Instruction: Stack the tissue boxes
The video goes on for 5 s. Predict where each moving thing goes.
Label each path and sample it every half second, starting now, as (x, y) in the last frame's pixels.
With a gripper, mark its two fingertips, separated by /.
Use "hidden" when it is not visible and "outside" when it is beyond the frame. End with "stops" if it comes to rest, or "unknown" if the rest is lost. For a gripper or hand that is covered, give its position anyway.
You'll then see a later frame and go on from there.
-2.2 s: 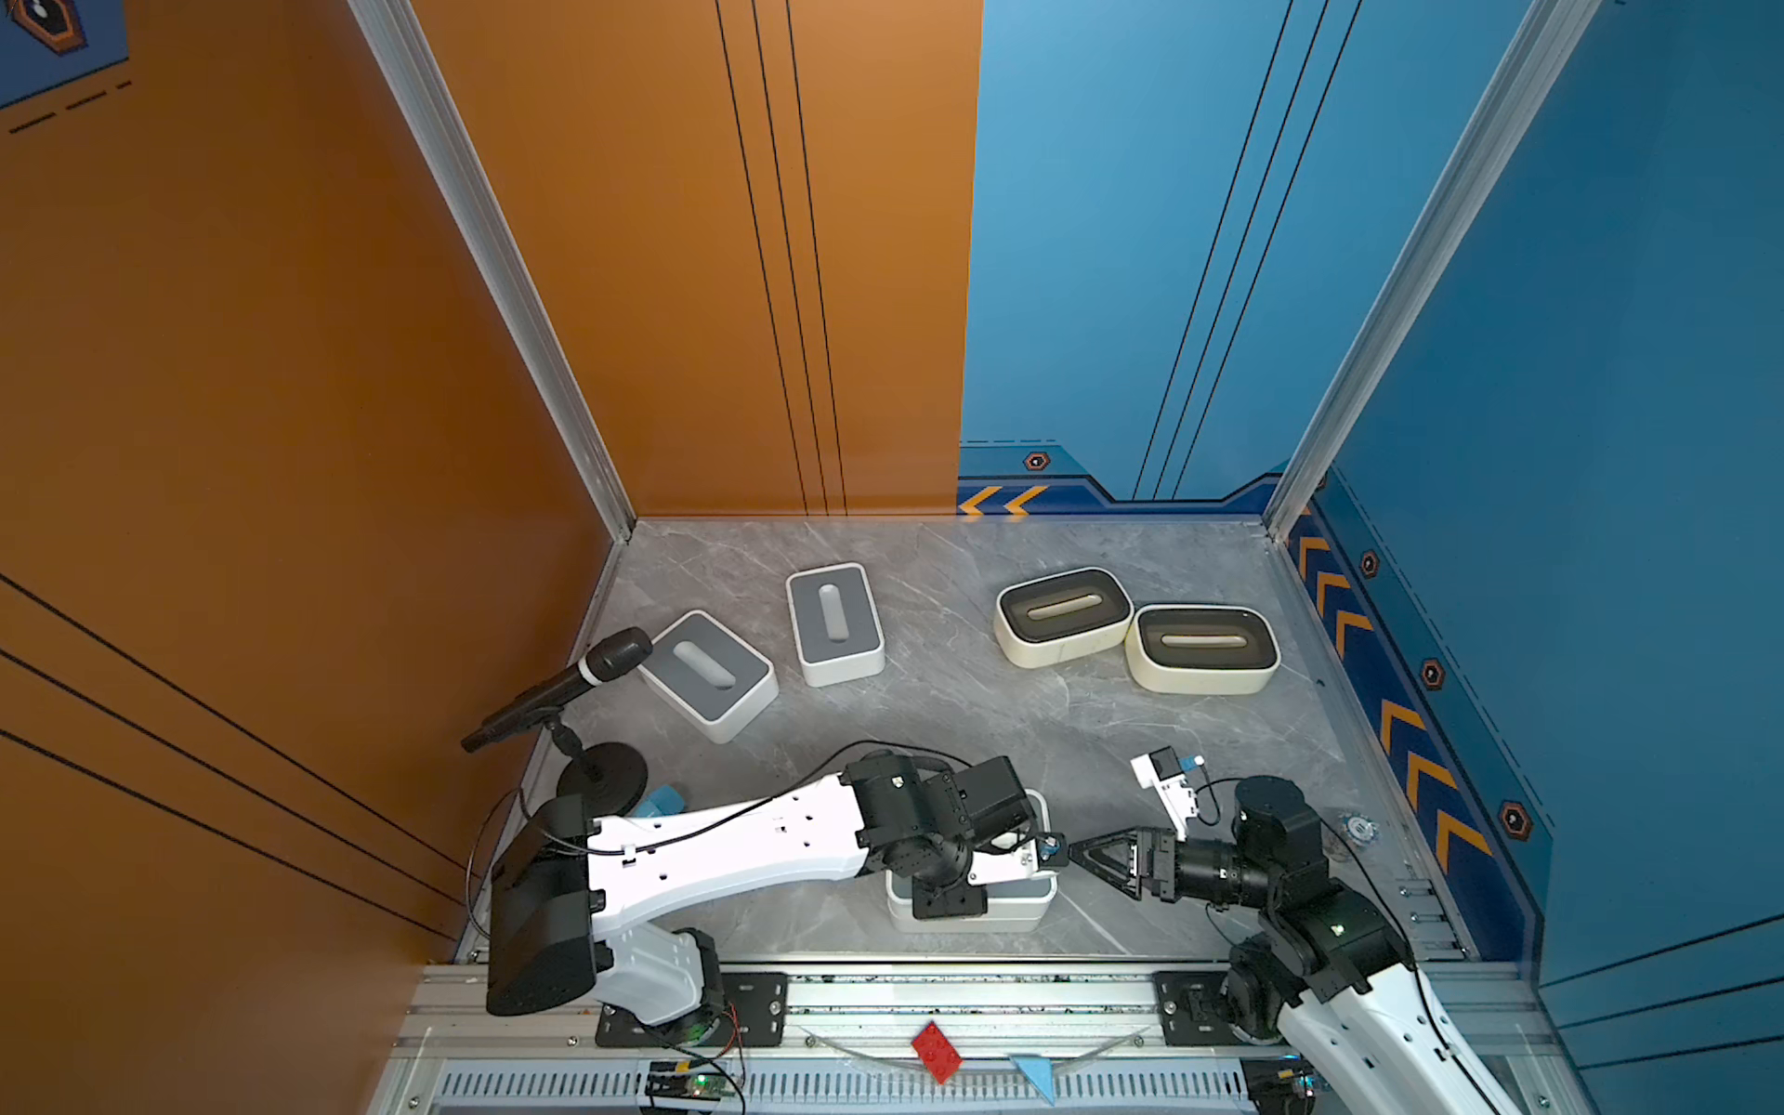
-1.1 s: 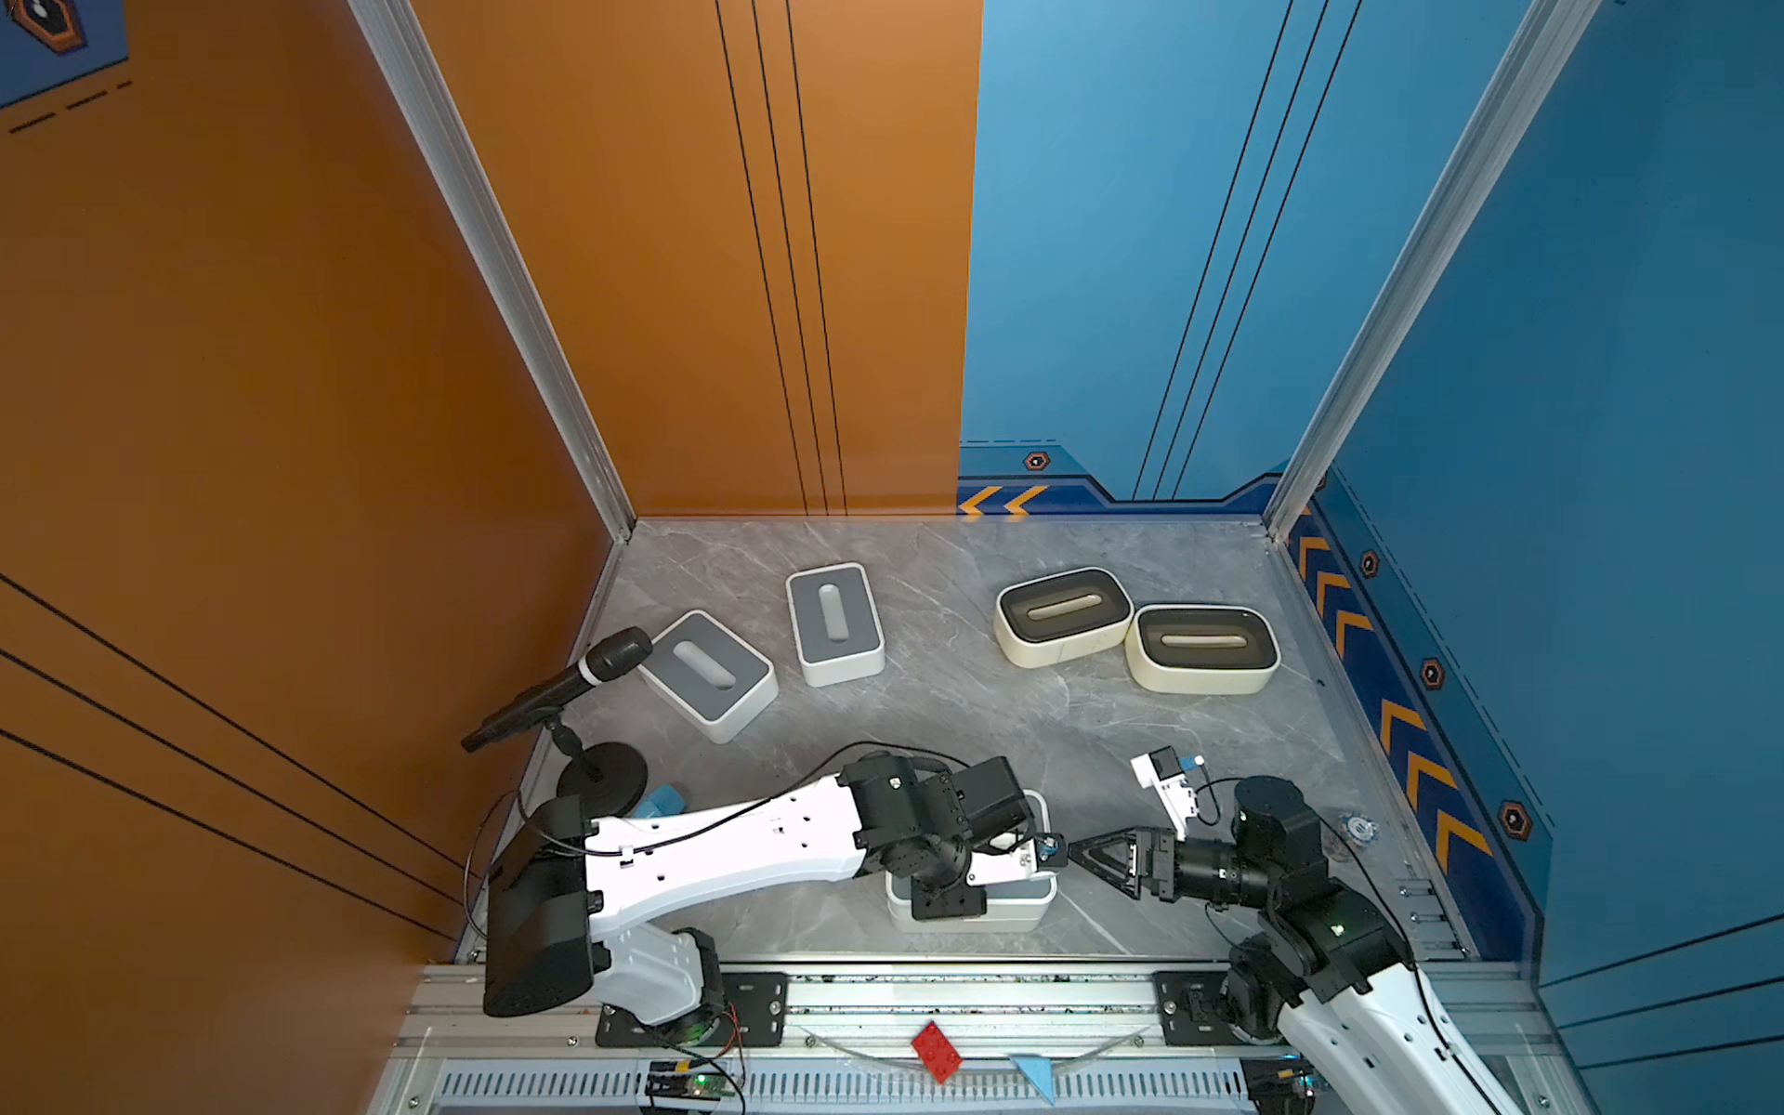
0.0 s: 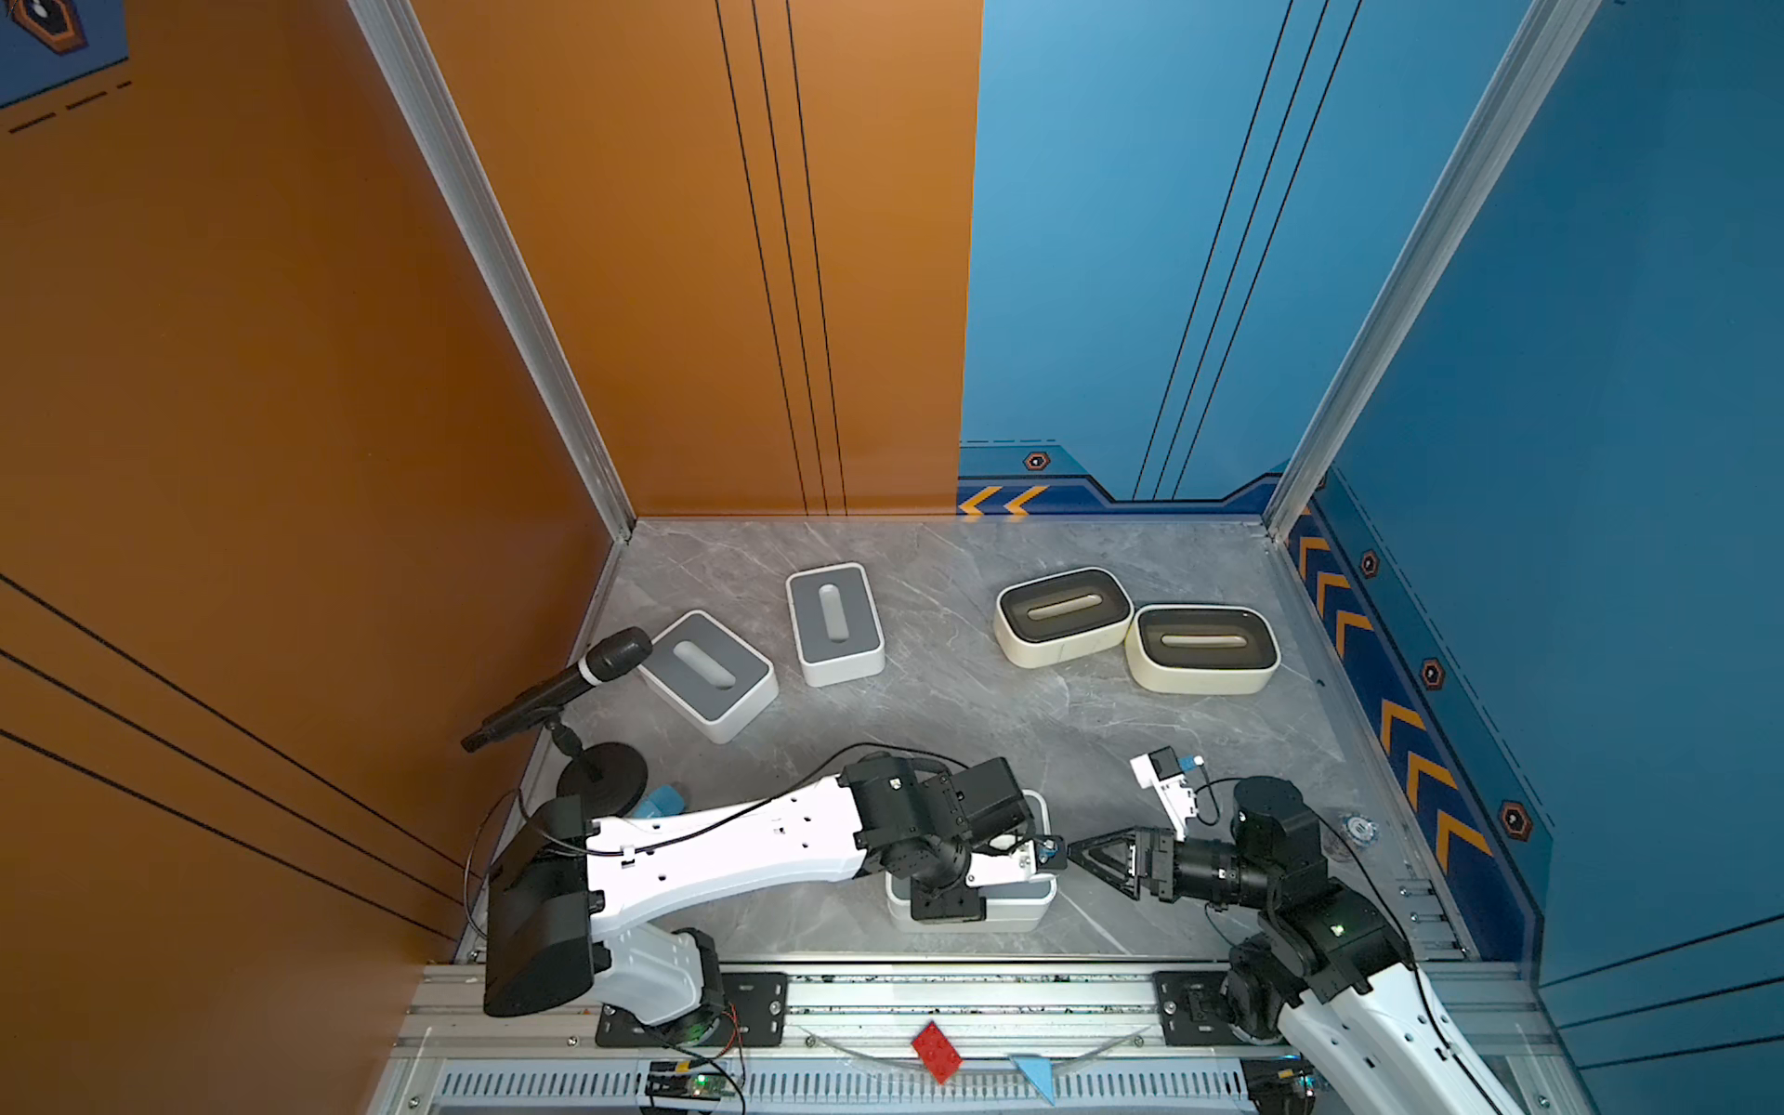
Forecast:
robot's left gripper: (966, 857)/(969, 910) (966, 859)/(969, 910) (966, 854)/(969, 915) (967, 851)/(969, 920) (980, 832)/(984, 907) (940, 712)/(982, 778) (850, 601)/(923, 612) (844, 602)/(896, 600) (841, 608)/(885, 603) stops
robot's right gripper: (1069, 852)/(1089, 850) (1068, 852)/(1089, 849) (1068, 852)/(1089, 850) (1068, 852)/(1089, 849) (1069, 843)/(1091, 845) (1100, 721)/(1137, 741) (1065, 649)/(1118, 663) (1031, 665)/(1076, 670) (1011, 680)/(1053, 680) stops

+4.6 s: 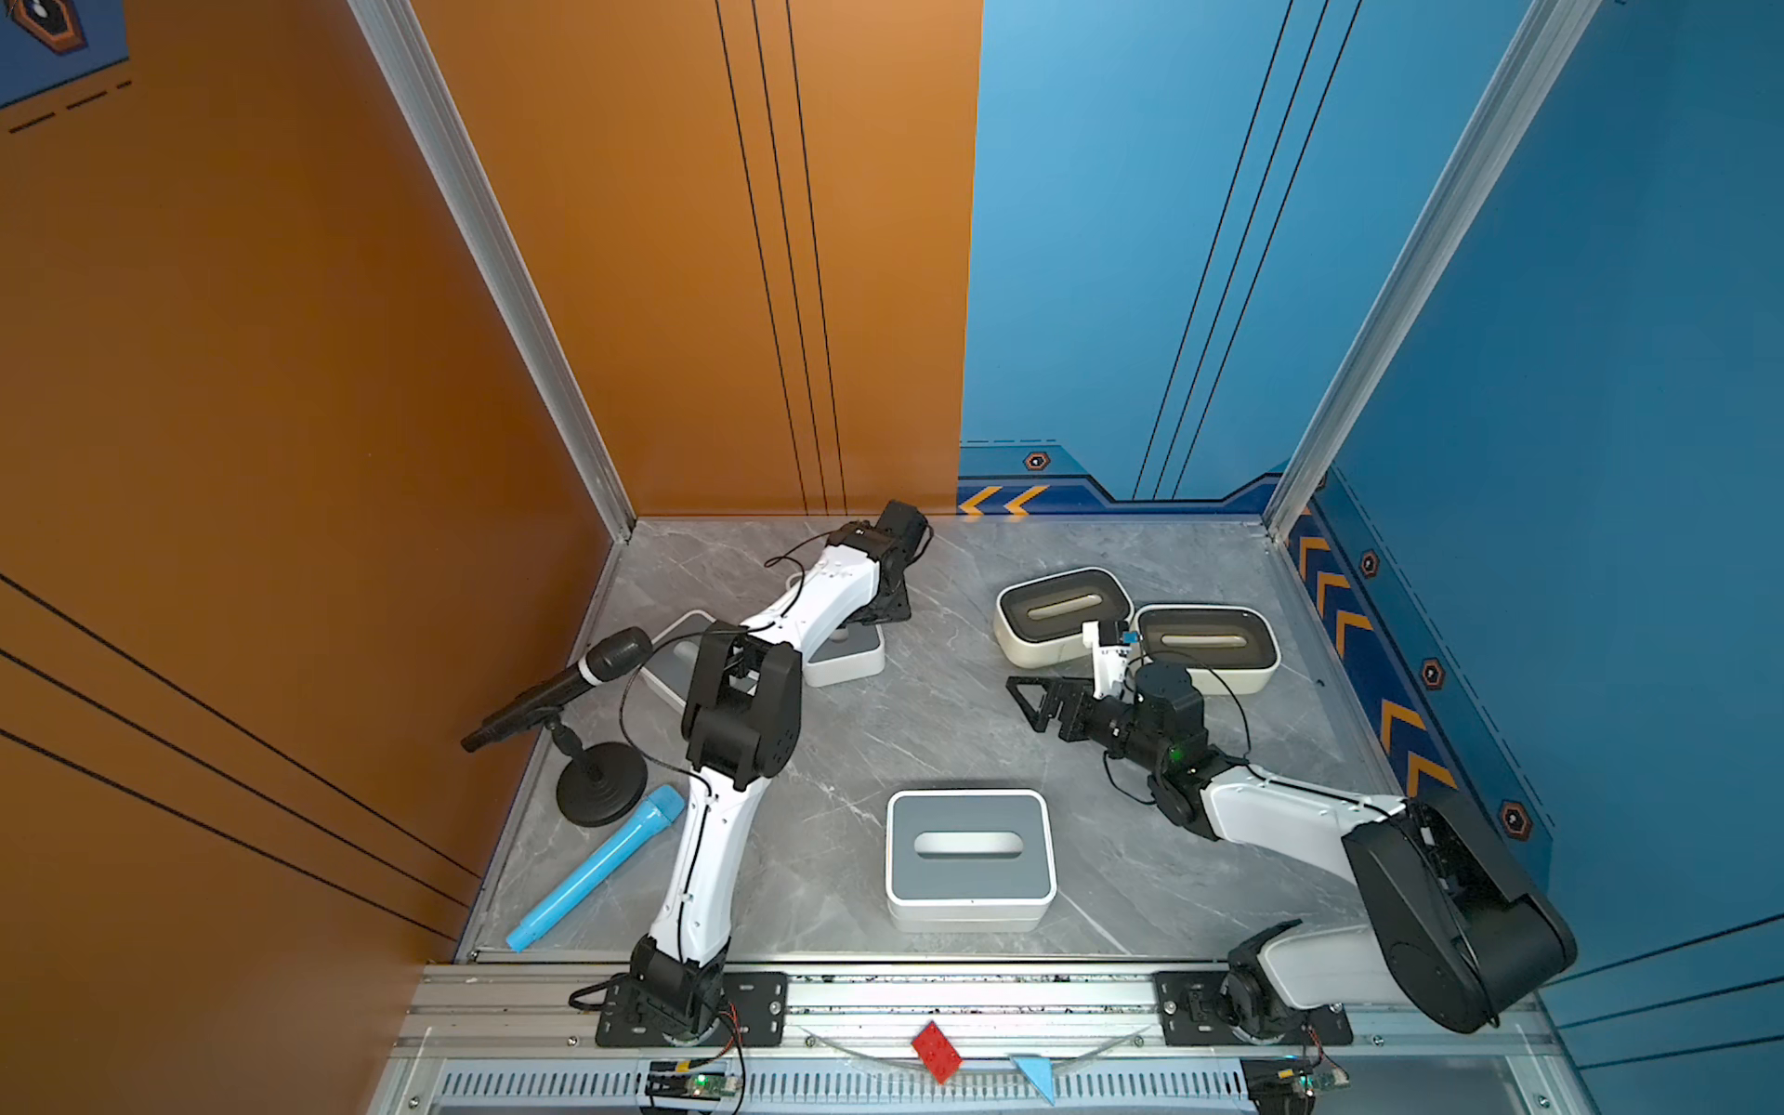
white tissue box with grey lid: (833, 622) (837, 622) (841, 618) (849, 603) (839, 610) (823, 638) (869, 664) (931, 689) (956, 725) (967, 764) (970, 781)
robot's left gripper: (842, 615)/(884, 609) (845, 619)/(881, 613) (850, 618)/(880, 614) (862, 598)/(894, 599) (851, 614)/(886, 620) (814, 640)/(851, 653) (841, 667)/(875, 691) (911, 705)/(933, 740) (934, 738)/(948, 780) (943, 773)/(949, 819) (948, 796)/(950, 844)
robot's right gripper: (1009, 682)/(1051, 682) (1009, 682)/(1051, 682) (1009, 682)/(1051, 682) (1014, 674)/(1055, 674) (1030, 661)/(1067, 664) (1037, 659)/(1072, 658) (1055, 678)/(1087, 676) (1082, 745)/(1111, 737) (1087, 764)/(1106, 749) (1093, 814)/(1099, 790) (1085, 834)/(1088, 812)

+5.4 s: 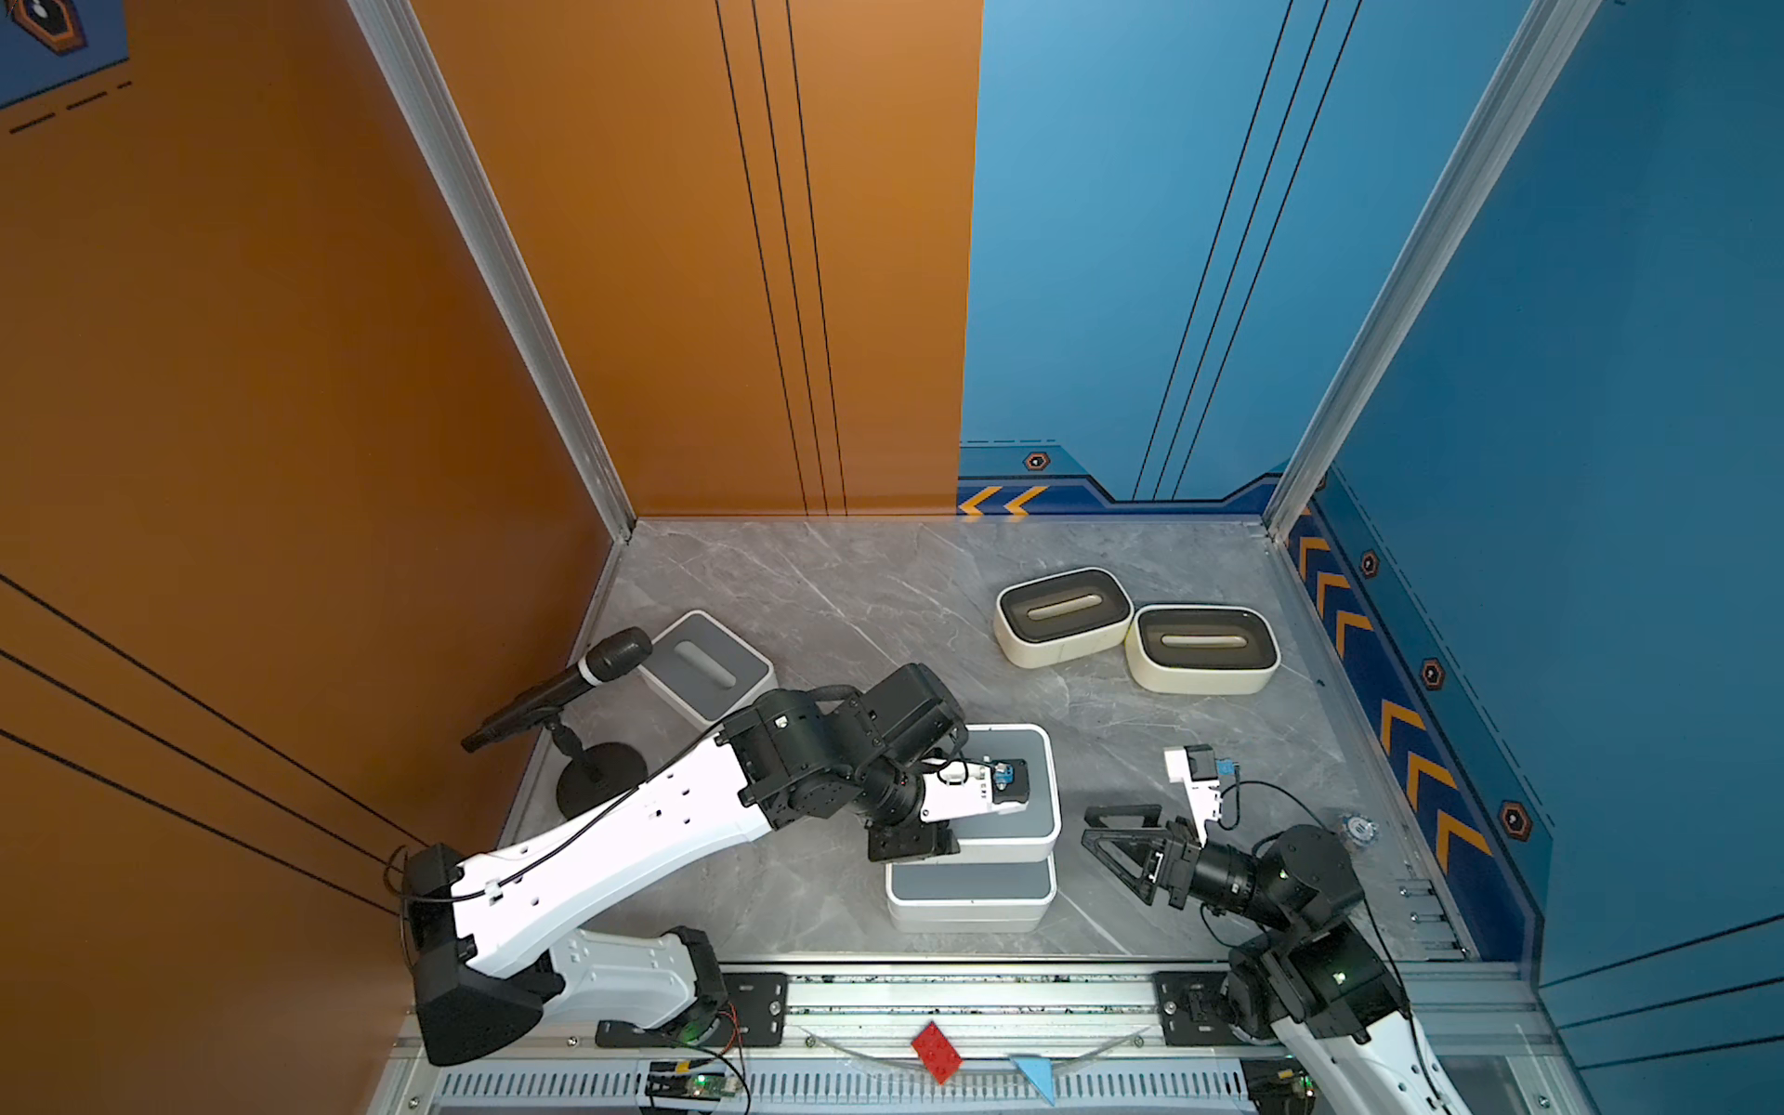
white tissue box with grey lid: (973, 794) (976, 800) (976, 806) (976, 814) (976, 820) (976, 825) stops
robot's left gripper: (952, 802)/(954, 849) (953, 808)/(954, 856) (956, 813)/(956, 861) (955, 817)/(956, 865) (950, 830)/(951, 879) (955, 836)/(956, 885) stops

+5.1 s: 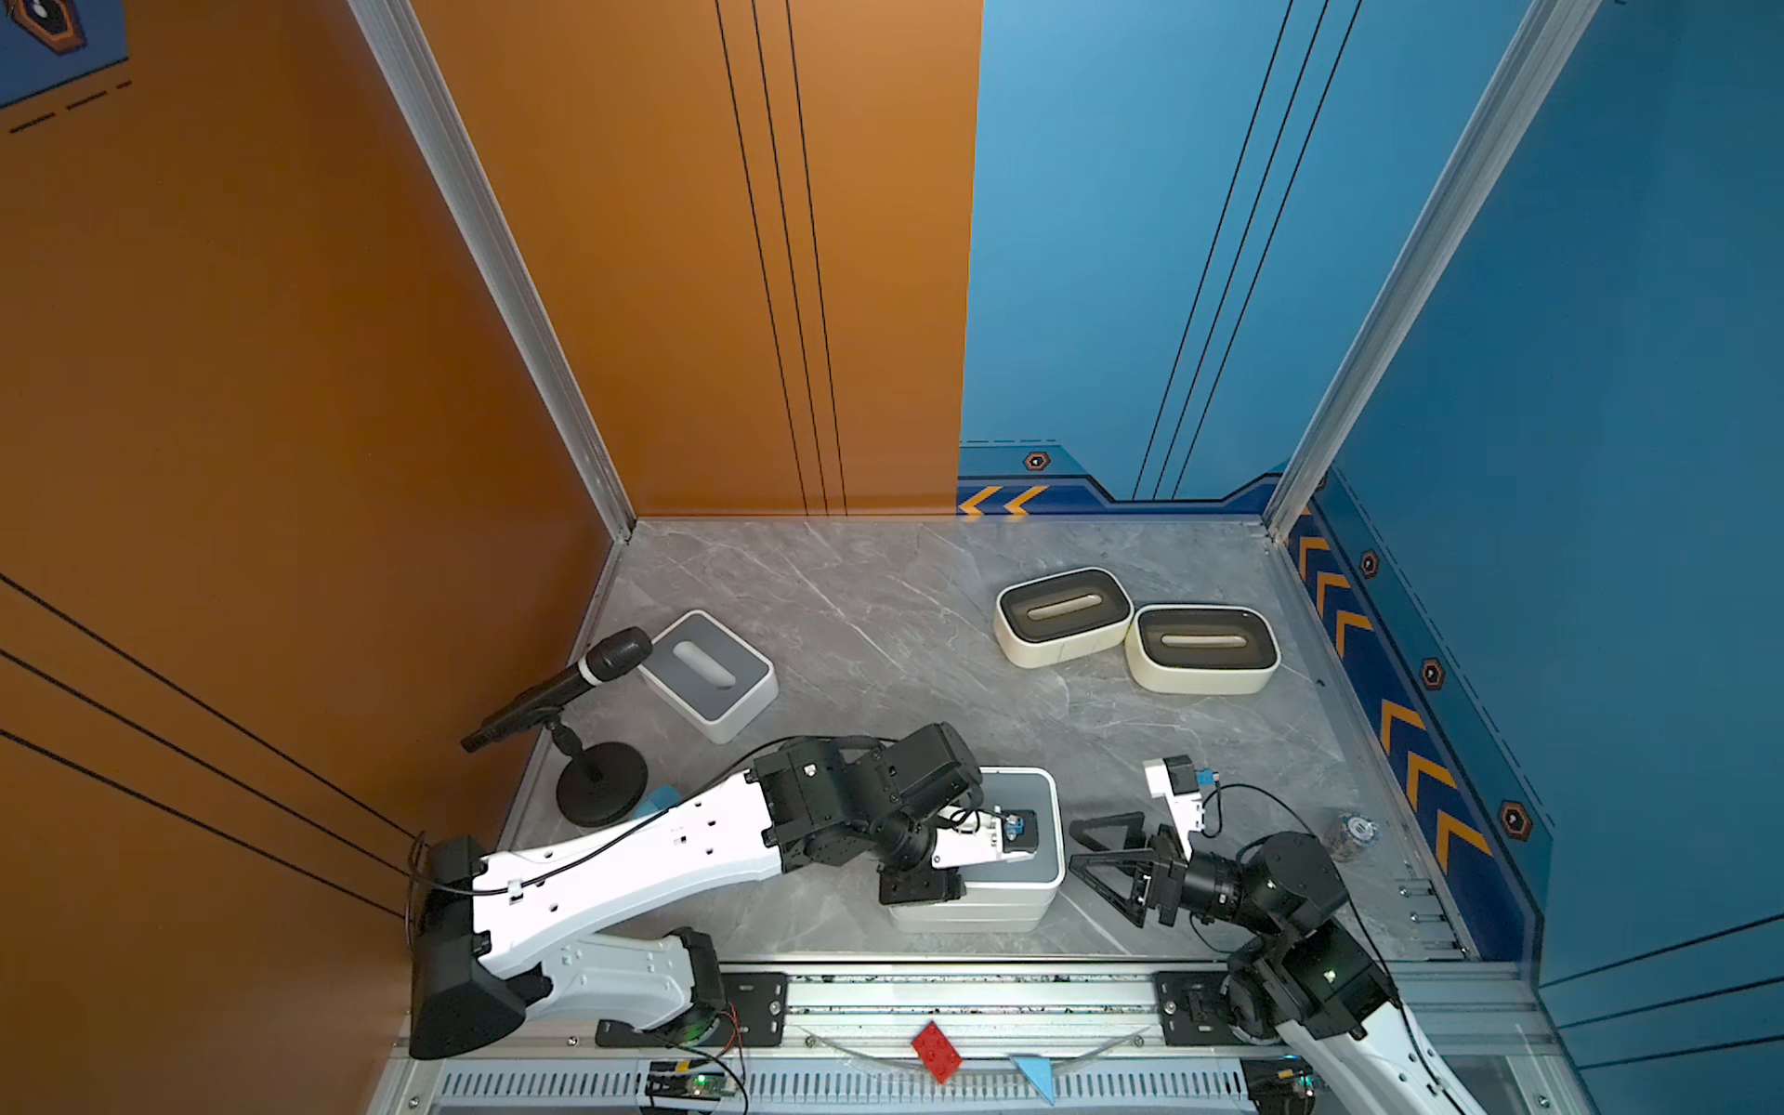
robot's left gripper: (959, 843)/(960, 890) (959, 843)/(960, 891) (959, 843)/(960, 891) (961, 841)/(962, 893) (963, 838)/(965, 894) (965, 836)/(966, 893) (968, 834)/(970, 896) (968, 831)/(970, 900) (966, 810)/(971, 898) (940, 717)/(976, 807) (802, 618)/(879, 639)
robot's right gripper: (1070, 862)/(1071, 830) (1070, 864)/(1070, 831) (1070, 863)/(1070, 831) (1069, 862)/(1070, 830) (1069, 862)/(1070, 830) (1069, 863)/(1070, 830) (1068, 865)/(1069, 832) (1068, 865)/(1069, 831) (1068, 861)/(1070, 828) (1109, 787)/(1123, 761) (1124, 660)/(1151, 690)

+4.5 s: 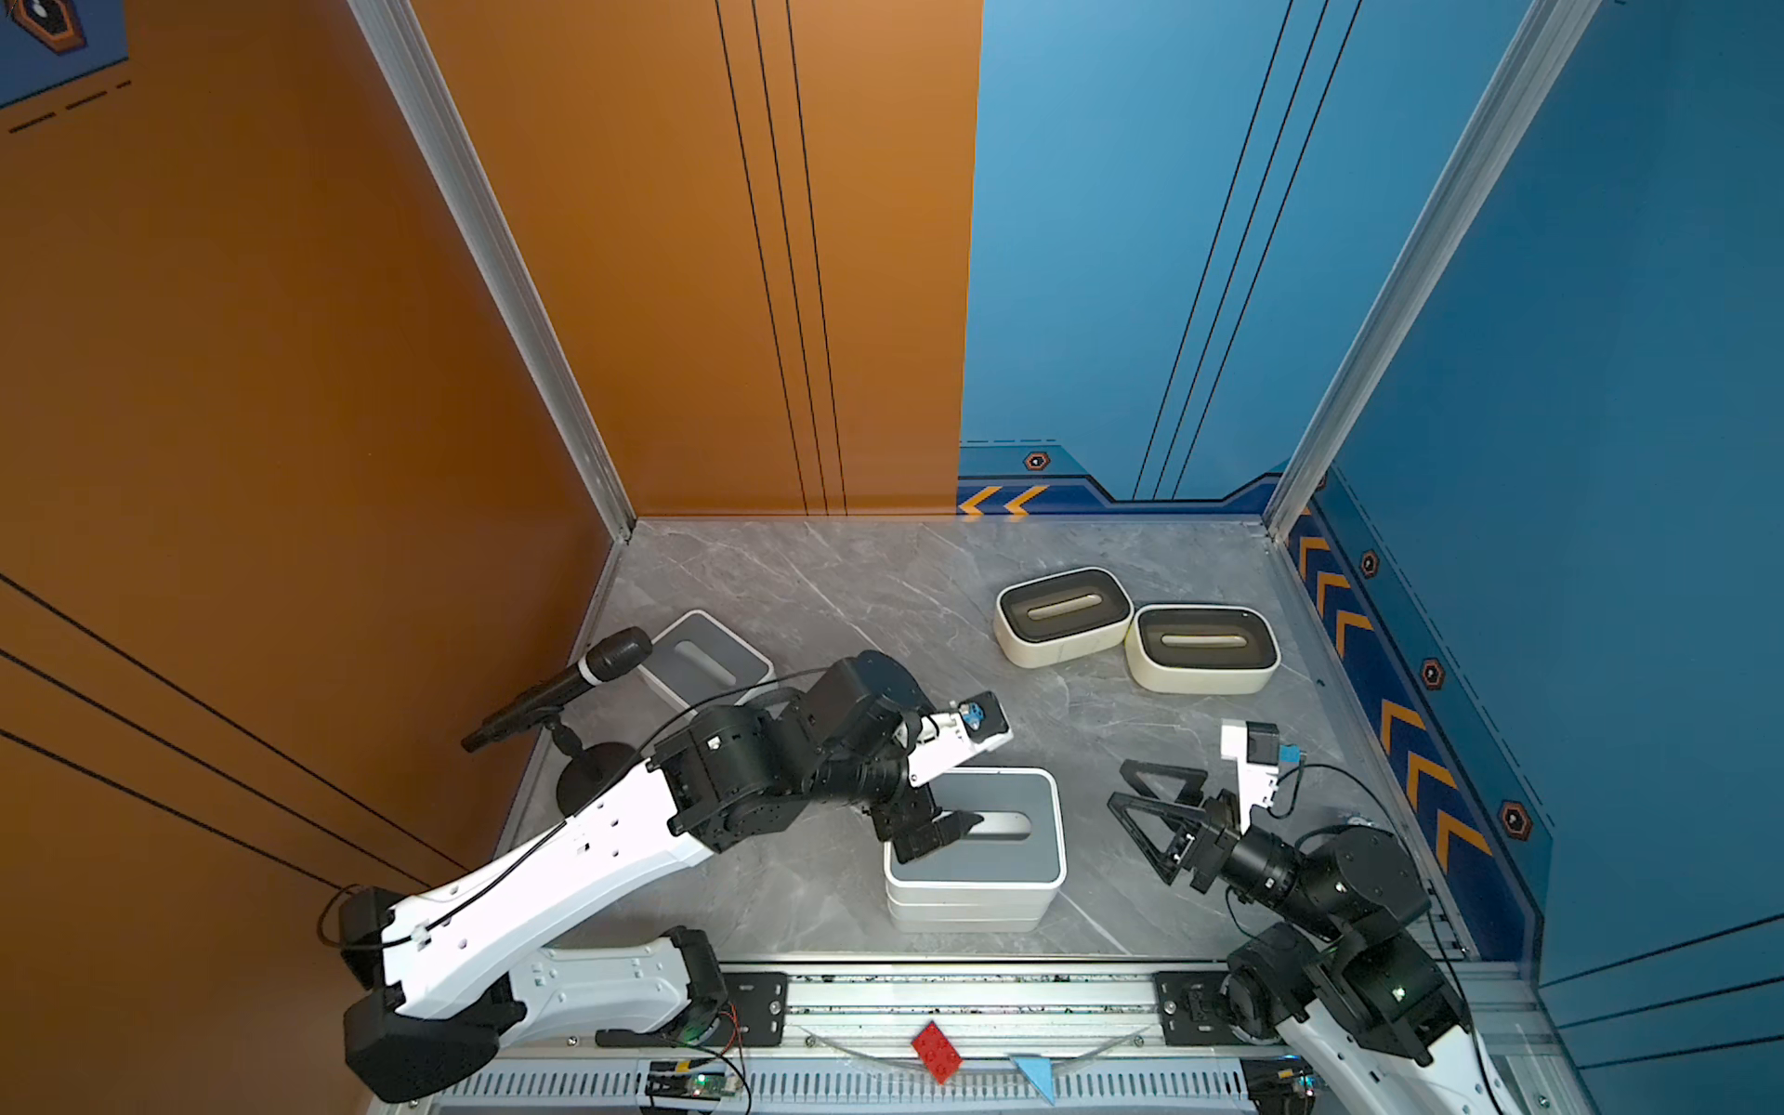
white tissue box with grey lid: (708, 675) (708, 675) (708, 675) (708, 675) (708, 675) (708, 675) (708, 675) (711, 675) (750, 669) (770, 647) (776, 629)
robot's left gripper: (944, 727)/(976, 818) (815, 618)/(890, 644) (726, 652)/(801, 641) (724, 662)/(779, 644) (721, 659)/(768, 634) (717, 661)/(759, 634) (715, 666)/(752, 641) (725, 669)/(753, 649) (767, 663)/(796, 651) (787, 645)/(820, 640) (784, 644)/(819, 643)
robot's right gripper: (1110, 797)/(1122, 767) (1124, 661)/(1150, 690) (1099, 663)/(1140, 683) (1062, 667)/(1093, 683) (1036, 675)/(1064, 682) (1039, 668)/(1061, 680) (1035, 670)/(1056, 682) (1034, 671)/(1054, 682) (1038, 667)/(1058, 679) (1046, 660)/(1065, 673) (1051, 658)/(1074, 666)

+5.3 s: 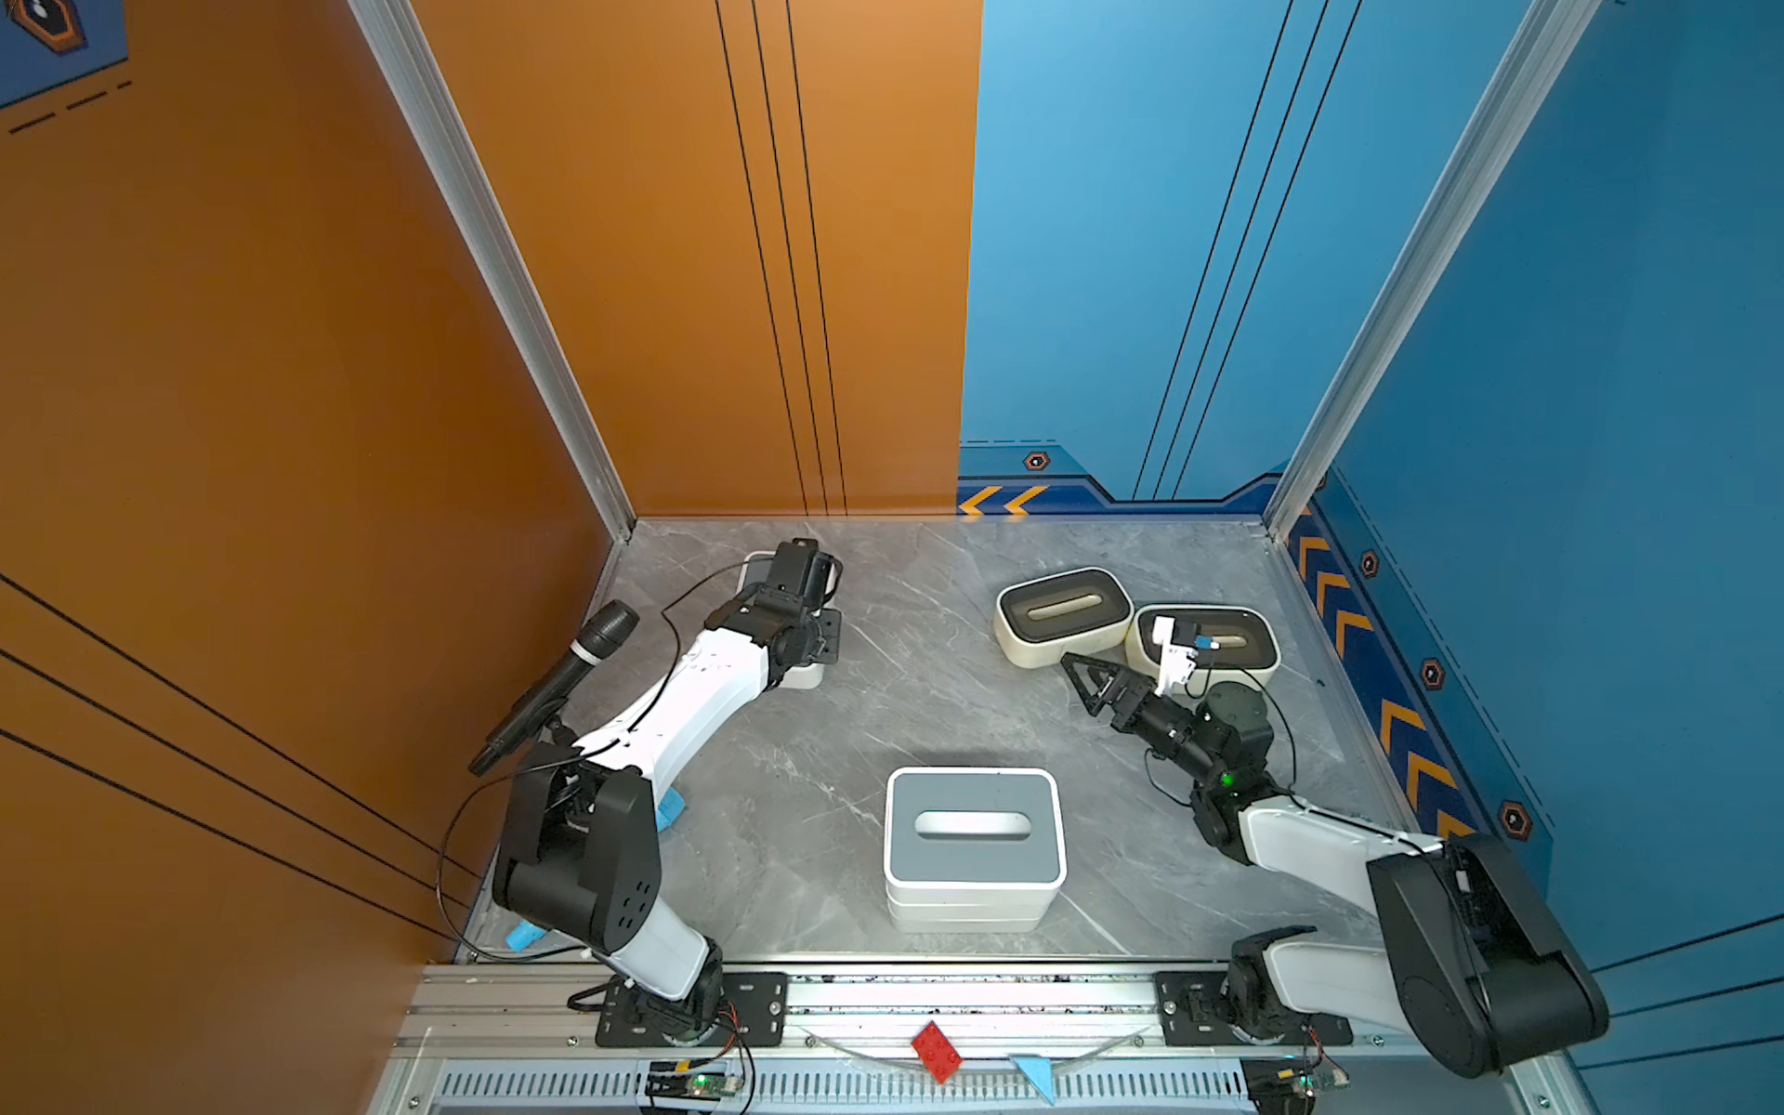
white tissue box with grey lid: (780, 619) (808, 594) (848, 598) (881, 608) (911, 633) (948, 665) (960, 700) (966, 726) (974, 746) (981, 767) (984, 778)
robot's left gripper: (791, 628)/(825, 631) (800, 601)/(834, 605) (837, 607)/(871, 616) (862, 621)/(893, 640) (891, 647)/(916, 671) (929, 679)/(948, 713) (941, 706)/(955, 747) (941, 745)/(950, 790) (950, 761)/(956, 808) (955, 781)/(958, 829) (955, 788)/(957, 836)
robot's right gripper: (1066, 658)/(1091, 667) (1119, 655)/(1155, 662) (1068, 686)/(1103, 690) (1071, 684)/(1106, 677) (1077, 730)/(1108, 721) (1080, 750)/(1108, 740) (1086, 778)/(1109, 762) (1099, 796)/(1111, 781) (1105, 811)/(1111, 801) (1105, 821)/(1111, 814) (1107, 827)/(1112, 820)

